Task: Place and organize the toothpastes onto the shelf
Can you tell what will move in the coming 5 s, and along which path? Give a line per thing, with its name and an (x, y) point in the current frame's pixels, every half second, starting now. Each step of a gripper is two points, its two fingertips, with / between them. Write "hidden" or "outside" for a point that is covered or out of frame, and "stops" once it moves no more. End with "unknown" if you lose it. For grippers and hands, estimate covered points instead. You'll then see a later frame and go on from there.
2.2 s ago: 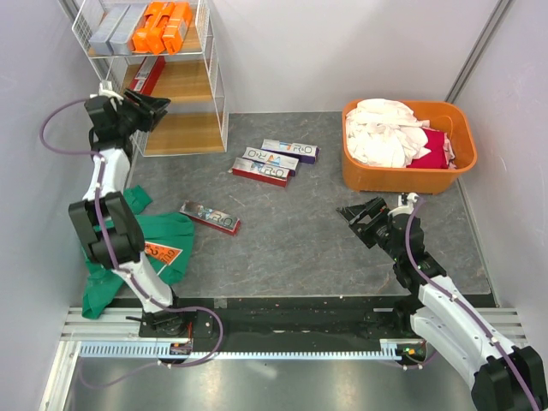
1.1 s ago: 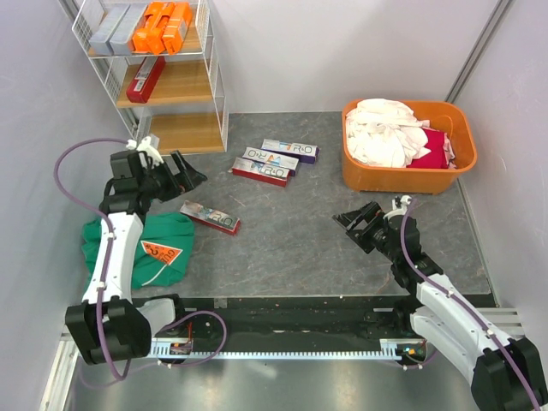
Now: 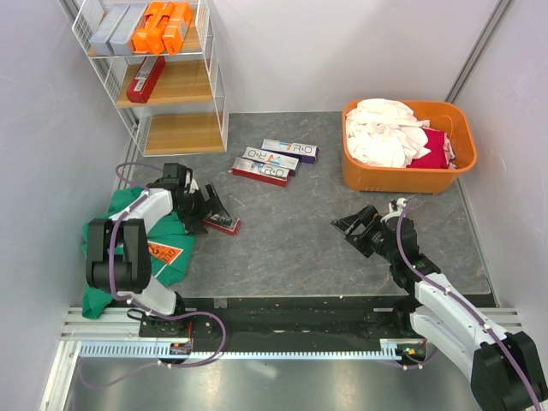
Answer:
red and silver toothpaste box: (210, 218) (216, 212) (231, 209) (250, 221) (266, 234) (283, 242) (300, 249) (313, 254) (313, 255) (315, 247) (326, 222)
robot's left gripper: (207, 231)/(228, 217) (209, 217)/(230, 203) (227, 206)/(245, 197) (246, 214)/(260, 213) (263, 230)/(275, 232) (296, 235)/(308, 240) (310, 238)/(322, 245) (316, 243)/(328, 250) (310, 233)/(335, 248) (284, 215)/(305, 215) (298, 215)/(301, 208)
robot's right gripper: (333, 222)/(346, 236) (333, 224)/(346, 238) (332, 226)/(346, 240) (332, 226)/(346, 240) (330, 226)/(344, 240) (327, 224)/(339, 236) (324, 223)/(335, 234) (326, 226)/(330, 230) (326, 226)/(330, 231) (327, 225)/(331, 230) (345, 197)/(348, 201)

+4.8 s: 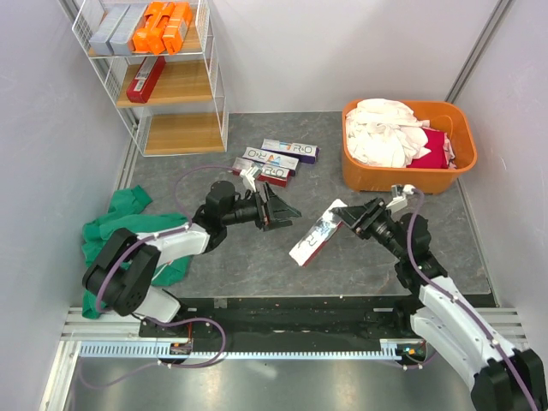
red and silver toothpaste box: (319, 232) (334, 210) (338, 205) (342, 201) (333, 197) (308, 189) (250, 168) (206, 155) (183, 134) (165, 107) (164, 92)
robot's left gripper: (292, 221)/(300, 214) (307, 217)/(309, 211) (314, 225)/(317, 218) (322, 224)/(322, 221) (321, 221)/(320, 219) (294, 212)/(294, 209) (246, 192)/(246, 188) (195, 185)/(194, 179) (181, 160)/(181, 154) (163, 125)/(163, 116) (162, 112)/(162, 103)
robot's right gripper: (333, 209)/(337, 213) (353, 189)/(357, 194) (362, 183)/(366, 189) (364, 182)/(367, 187) (364, 181)/(367, 187) (357, 180)/(364, 193) (351, 182)/(359, 196) (344, 186)/(354, 200) (342, 188)/(352, 201) stops

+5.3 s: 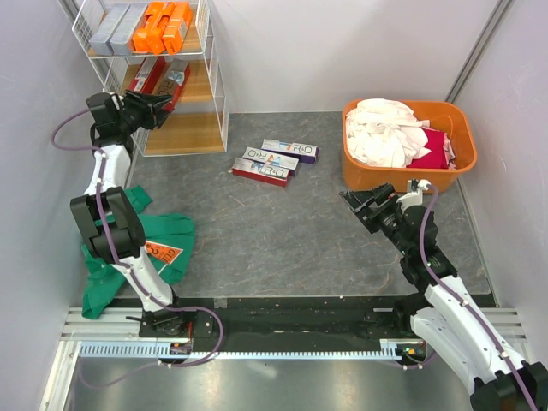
red and silver toothpaste box: (170, 87) (162, 82) stops
robot's left gripper: (171, 107)/(171, 97) (167, 102)/(164, 92) (166, 98)/(161, 83) (167, 110)/(165, 85) (167, 111)/(168, 92) (165, 99)/(166, 85) (186, 135)/(190, 120) (228, 173)/(245, 161) (246, 181)/(267, 171) (255, 165)/(276, 156) (257, 164)/(278, 157)
robot's right gripper: (342, 193)/(352, 206) (342, 195)/(352, 208) (342, 195)/(353, 209) (342, 196)/(353, 210) (342, 197)/(353, 211) (341, 198)/(353, 212) (339, 202)/(351, 216) (338, 207)/(350, 221) (337, 211)/(351, 224) (337, 214)/(351, 228) (336, 216)/(351, 229)

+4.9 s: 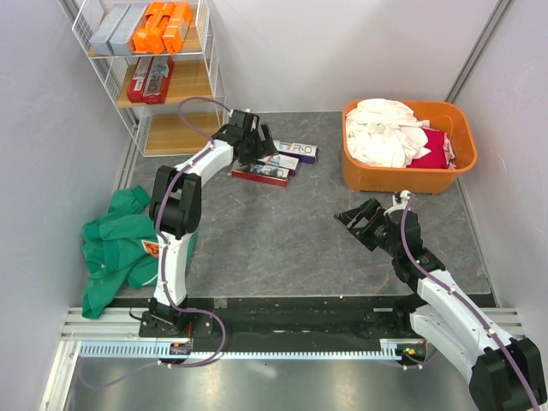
red and silver toothpaste box: (260, 173) (262, 212) (267, 226) (274, 239) (278, 240) (287, 244) (313, 246) (322, 249) (326, 244) (331, 235) (343, 222)
robot's left gripper: (257, 162)/(277, 154) (261, 203)/(282, 199) (266, 213)/(289, 211) (270, 228)/(294, 233) (267, 236)/(284, 241) (278, 243)/(291, 247) (313, 239)/(326, 246) (321, 244)/(333, 252) (308, 227)/(334, 241) (287, 222)/(303, 220) (304, 226)/(306, 222)
robot's right gripper: (336, 216)/(351, 229) (336, 217)/(351, 230) (335, 217)/(350, 231) (336, 217)/(350, 231) (335, 218)/(350, 231) (331, 218)/(345, 230) (325, 219)/(338, 231) (328, 221)/(332, 225) (329, 219)/(333, 224) (335, 210)/(339, 214) (359, 194)/(362, 198)

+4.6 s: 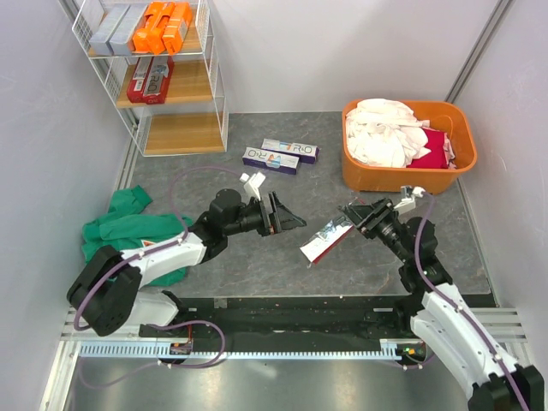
red and silver toothpaste box: (332, 233) (347, 219) (348, 220) (347, 221) (339, 218) (318, 204) (271, 178) (219, 156) (196, 136) (179, 116) (181, 93)
robot's left gripper: (292, 226)/(305, 222) (307, 226)/(309, 223) (322, 237)/(325, 232) (327, 239)/(328, 235) (324, 235)/(325, 231) (297, 222)/(298, 218) (254, 193)/(253, 190) (200, 183)/(200, 178) (180, 167)/(180, 160) (171, 138)/(171, 131) (169, 111)/(169, 103)
robot's right gripper: (340, 206)/(343, 210) (359, 194)/(362, 198) (360, 195)/(363, 200) (359, 197)/(362, 202) (354, 195)/(360, 204) (350, 195)/(357, 206) (347, 196)/(356, 208) stops

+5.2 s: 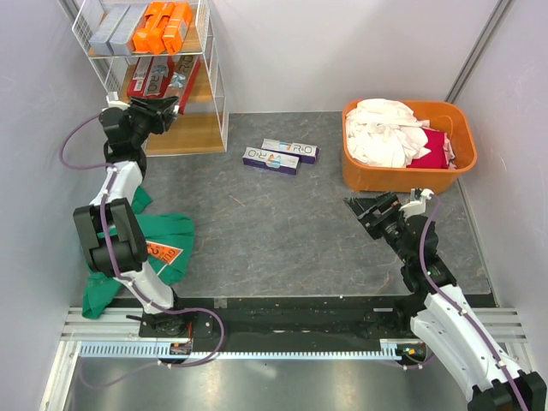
robot's left gripper: (176, 106)/(176, 98) (176, 100)/(175, 92) (180, 96)/(176, 73) (184, 112)/(185, 89) (186, 114)/(189, 91) (187, 105)/(190, 86) (191, 122)/(195, 103) (226, 142)/(244, 132) (245, 142)/(271, 142) (259, 142)/(284, 143) (269, 137)/(292, 136)
robot's right gripper: (346, 199)/(356, 212) (346, 201)/(357, 213) (345, 203)/(357, 215) (345, 204)/(356, 217) (344, 205)/(356, 217) (344, 205)/(356, 218) (343, 206)/(356, 218) (342, 208)/(355, 221) stops

